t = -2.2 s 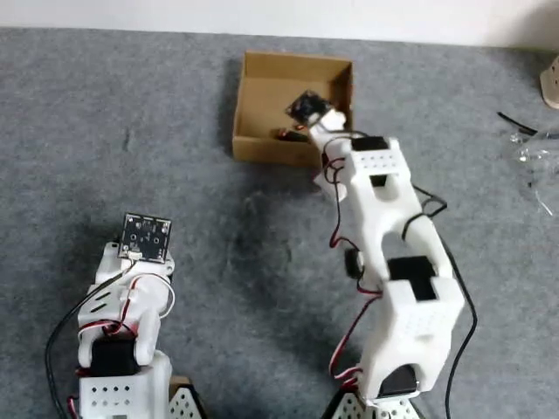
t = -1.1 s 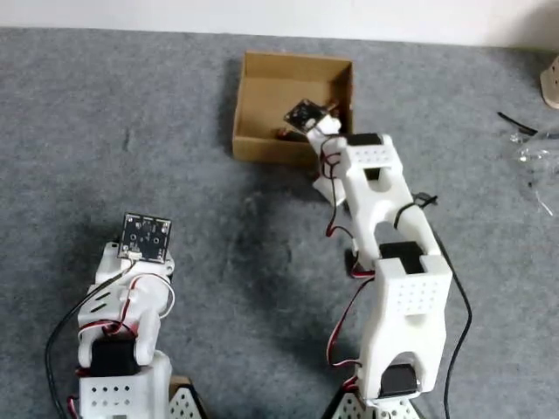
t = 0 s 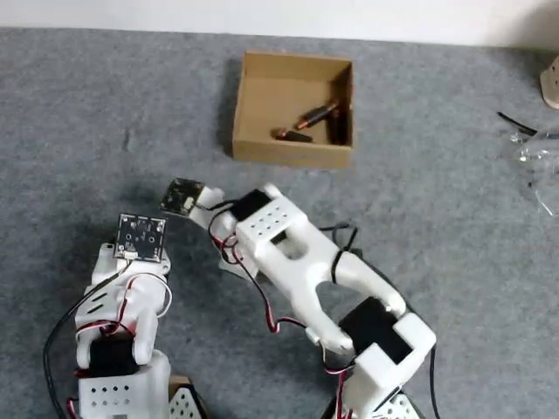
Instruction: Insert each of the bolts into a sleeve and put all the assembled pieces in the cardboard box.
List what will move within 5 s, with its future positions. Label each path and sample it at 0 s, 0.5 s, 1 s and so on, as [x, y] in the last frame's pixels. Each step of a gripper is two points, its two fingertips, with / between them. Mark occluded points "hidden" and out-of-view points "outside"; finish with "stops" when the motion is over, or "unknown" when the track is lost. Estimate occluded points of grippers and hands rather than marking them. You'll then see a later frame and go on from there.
black sleeve: [354, 264] [354, 264] hidden [354, 264] hidden hidden hidden hidden hidden [369, 245] [356, 264]
right gripper: [252, 271]/[257, 262] [248, 274]/[260, 258] [283, 230]/[297, 216] [327, 235]/[347, 226] [333, 252]/[357, 244] [339, 264]/[363, 256] [344, 266]/[365, 261] [359, 259]/[376, 257] [360, 249]/[377, 246] [362, 239]/[378, 235] [347, 261]/[364, 257]

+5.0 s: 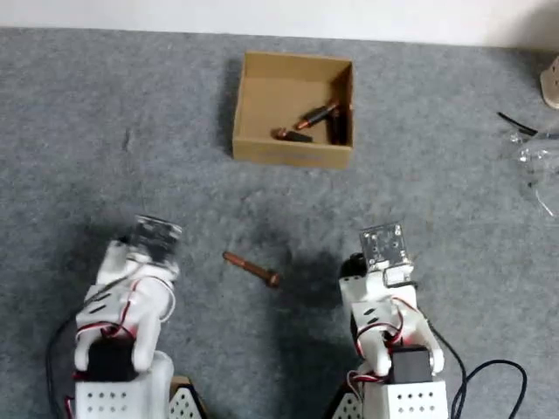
copper-colored bolt: [252, 269] [252, 269] [252, 269] [252, 269] [252, 269] [254, 266] [260, 257] hidden hidden [241, 197] [210, 185]
black sleeve: [356, 264] [361, 253] [361, 252] [366, 250] [369, 250] [369, 250] [369, 249] [369, 246] stops
left gripper: [128, 236]/[135, 238] [239, 258]/[240, 266] [252, 252]/[247, 271] [252, 255]/[244, 278] [251, 259]/[245, 276] [253, 259]/[249, 271] [255, 245]/[254, 255] [246, 217]/[249, 226] [245, 197]/[252, 204] [238, 191]/[248, 200] [207, 183]/[218, 188]
right gripper: [347, 261]/[364, 257] [351, 250]/[369, 245] [352, 248]/[370, 244] [356, 246]/[375, 242] [359, 245]/[377, 242] [359, 245]/[377, 242] [359, 244]/[378, 241] [360, 241]/[378, 237] stops

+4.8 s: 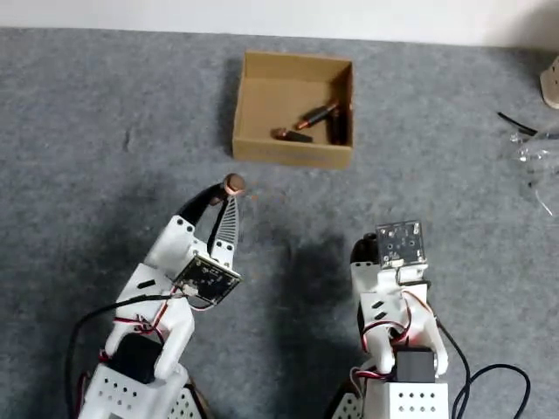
copper-colored bolt: [226, 190] [186, 178] [157, 175] [158, 175] [179, 180] [185, 177] [206, 190] [227, 203] [232, 208] [232, 212] [234, 215]
black sleeve: [369, 246] [370, 240] [370, 240] [370, 240] [341, 244] [289, 263] [277, 256] [265, 249] [263, 246] [264, 245] [266, 243]
left gripper: [223, 185]/[234, 194] [183, 179]/[194, 179] [157, 176]/[169, 174] [158, 176]/[169, 170] [178, 181]/[190, 175] [186, 180]/[198, 172] [205, 191]/[219, 185] [225, 203]/[239, 197] [229, 208]/[243, 202] [229, 212]/[243, 204] [231, 215]/[245, 207]
right gripper: [360, 241]/[378, 237] [361, 235]/[378, 231] [361, 235]/[378, 231] [361, 235]/[378, 231] [330, 240]/[348, 234] [275, 258]/[291, 249] [262, 252]/[278, 241] [250, 246]/[265, 234] [248, 243]/[263, 231] [248, 241]/[264, 229] [250, 239]/[266, 227]

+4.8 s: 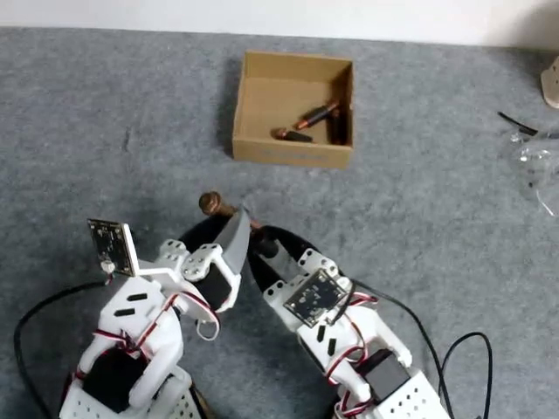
copper-colored bolt: [232, 215] [236, 216] [235, 216] [235, 216] [234, 216] [240, 223] [247, 230] [253, 237] [261, 239] [268, 241] [275, 241]
black sleeve: [265, 244] [267, 242] [269, 241] [270, 239] [272, 238] [271, 241] [270, 245] [270, 248] [272, 247] [275, 247] [277, 244]
left gripper: [230, 215]/[243, 206] [233, 216]/[248, 209] [233, 216]/[247, 208] [233, 216]/[246, 207] [232, 216]/[245, 207] [239, 223]/[252, 215] [245, 231]/[259, 223] [252, 238]/[266, 230] [240, 232]/[280, 235] [229, 225]/[293, 240] [204, 216]/[263, 228]
right gripper: [249, 240]/[265, 228] [252, 238]/[268, 225] [254, 237]/[270, 224] [255, 236]/[271, 223] [257, 235]/[273, 223] [257, 238]/[273, 226] [257, 241]/[273, 229] [257, 244]/[273, 232] [258, 242]/[273, 231] [259, 241]/[274, 230] [261, 238]/[276, 225]

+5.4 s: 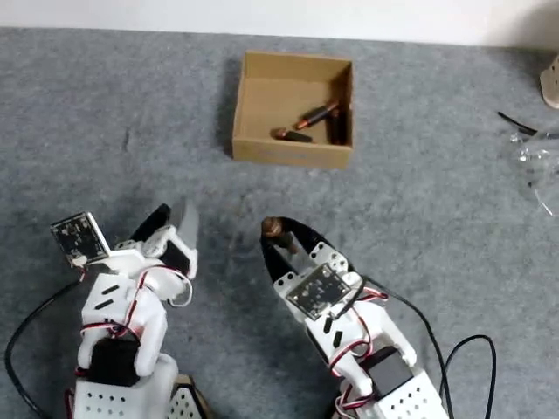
copper-colored bolt: [279, 237] [308, 228] [330, 223] [329, 228] [320, 164] hidden hidden hidden hidden hidden hidden
black sleeve: [280, 238] [308, 229] [330, 226] [329, 232] [321, 167] hidden hidden hidden hidden hidden hidden
left gripper: [167, 205]/[190, 199] [166, 205]/[178, 202] [165, 204]/[169, 204] [165, 203]/[169, 203] [165, 203]/[169, 203] [165, 202]/[169, 202] [164, 201]/[169, 201] [162, 195]/[167, 195] stops
right gripper: [263, 233]/[280, 219] [293, 220]/[313, 210] [316, 214]/[339, 207] [315, 223]/[337, 216] [310, 163]/[330, 156] [309, 120]/[327, 114] [313, 115]/[331, 110] [310, 116]/[338, 107] [308, 111]/[343, 101] [305, 92]/[345, 82] [317, 62]/[361, 49]

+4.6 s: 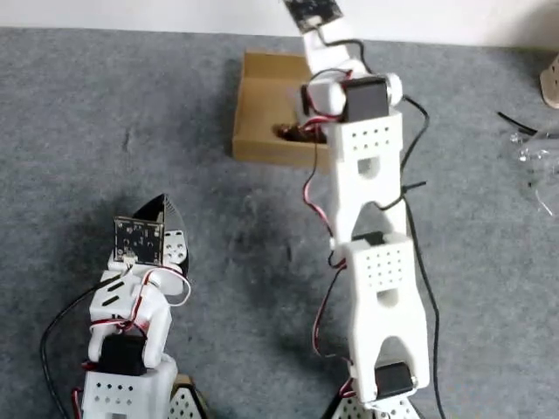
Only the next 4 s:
left gripper: [162, 195]/[167, 195] [162, 195]/[167, 195] [162, 195]/[167, 195] [162, 195]/[167, 195] [162, 195]/[167, 195] [163, 206]/[167, 206] [163, 233]/[168, 233] [159, 279]/[164, 280] [158, 304]/[163, 305]
right gripper: [305, 88]/[345, 78] [321, 55]/[365, 42] [340, 83]/[387, 67] [353, 187]/[397, 167] [354, 234]/[389, 222] [362, 250]/[388, 247] [369, 287]/[385, 286] [372, 301]/[384, 301] [372, 301]/[384, 301]

